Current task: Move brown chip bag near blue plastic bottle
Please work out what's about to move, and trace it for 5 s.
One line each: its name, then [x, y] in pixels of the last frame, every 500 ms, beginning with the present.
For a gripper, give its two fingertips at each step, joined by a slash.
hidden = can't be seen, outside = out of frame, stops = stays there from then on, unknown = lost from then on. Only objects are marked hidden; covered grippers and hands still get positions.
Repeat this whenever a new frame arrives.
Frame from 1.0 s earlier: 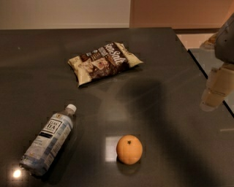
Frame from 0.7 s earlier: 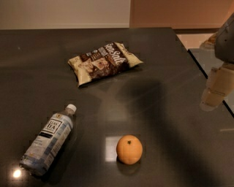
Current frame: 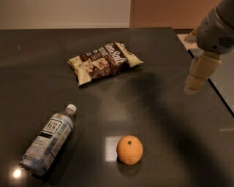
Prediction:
brown chip bag: [103, 64] [103, 64] [103, 64] [103, 64] [103, 64] [103, 64] [103, 64] [103, 63] [101, 61] [100, 68] [95, 79]
blue plastic bottle: [48, 142] [48, 142] [48, 142] [48, 142] [48, 142] [48, 142] [48, 142] [48, 142] [48, 142] [47, 144] [41, 150]
robot gripper: [189, 92]/[185, 40] [171, 81]/[170, 38] [152, 73]/[155, 37] [138, 69]/[143, 38] [127, 69]/[135, 39] [122, 71]/[130, 43] [120, 72]/[127, 44] [120, 70]/[126, 48] [123, 64]/[125, 58] [121, 67]/[123, 61] [116, 72]/[118, 66]

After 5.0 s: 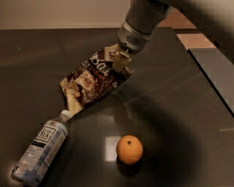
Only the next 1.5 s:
brown chip bag: [95, 79] [93, 83] [90, 87] [89, 90]
robot gripper: [116, 72]/[118, 66] [114, 75]/[117, 69] [112, 79]/[115, 72] [111, 81]/[113, 74]

